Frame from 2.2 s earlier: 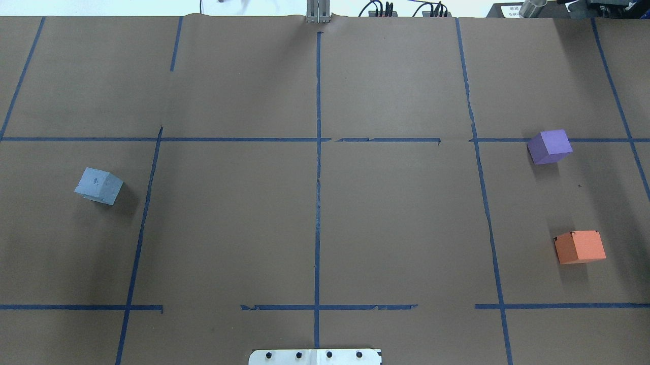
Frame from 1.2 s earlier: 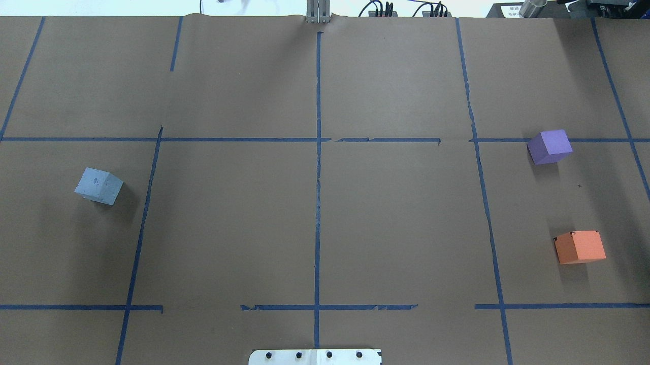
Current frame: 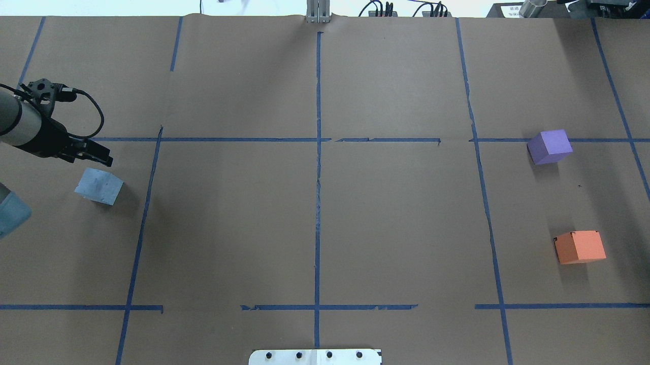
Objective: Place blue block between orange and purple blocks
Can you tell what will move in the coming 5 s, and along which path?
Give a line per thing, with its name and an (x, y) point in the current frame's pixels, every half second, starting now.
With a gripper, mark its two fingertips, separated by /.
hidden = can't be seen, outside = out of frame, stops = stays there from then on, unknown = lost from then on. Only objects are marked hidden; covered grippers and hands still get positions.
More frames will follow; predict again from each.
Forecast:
light blue block: (99, 187) (102, 187) (105, 188) (155, 172) (253, 183) (312, 199) stops
robot's left gripper: (79, 160)/(113, 164) (96, 177)/(130, 181) (101, 183)/(128, 188) (148, 164)/(168, 166) (262, 178)/(283, 177) (306, 201)/(327, 201) (304, 191)/(332, 190) (265, 157)/(306, 153) (142, 111)/(182, 116) outside/(0, 92) outside
robot's right gripper: outside outside outside outside outside outside outside outside outside outside (541, 107)/(580, 106)

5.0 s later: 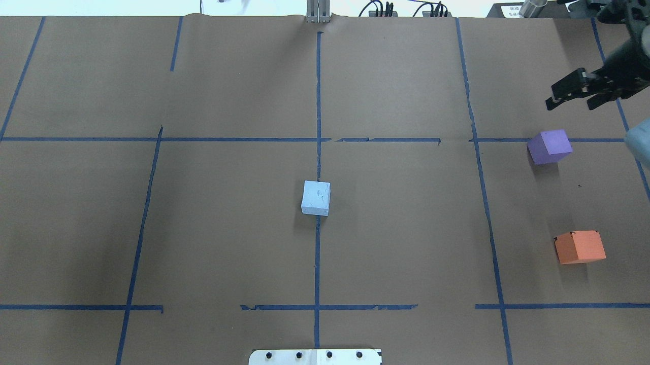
light blue block: (316, 199) (316, 199) (316, 199) (316, 199) (316, 199) (316, 199) (334, 194) (415, 175) (496, 156) (551, 170) (572, 189)
robot's right gripper: (551, 106)/(590, 105) (445, 130)/(485, 131) (346, 157)/(388, 159) (296, 172)/(336, 177) (295, 184)/(334, 188) (300, 195)/(337, 197) (305, 194)/(331, 195) (353, 165)/(374, 166) (468, 146)/(489, 144) (545, 171)/(566, 169) (558, 185)/(579, 184)

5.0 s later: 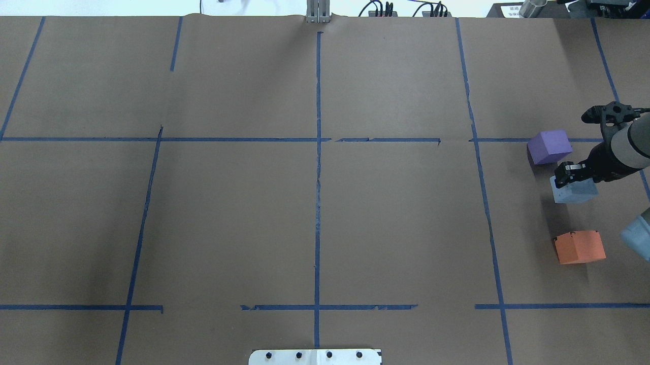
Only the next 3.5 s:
light blue block: (573, 188) (567, 197) (562, 199) stops
robot's right gripper: (558, 184)/(579, 183) (552, 194)/(575, 193) (545, 193)/(581, 191) (581, 165)/(621, 161) outside outside stops

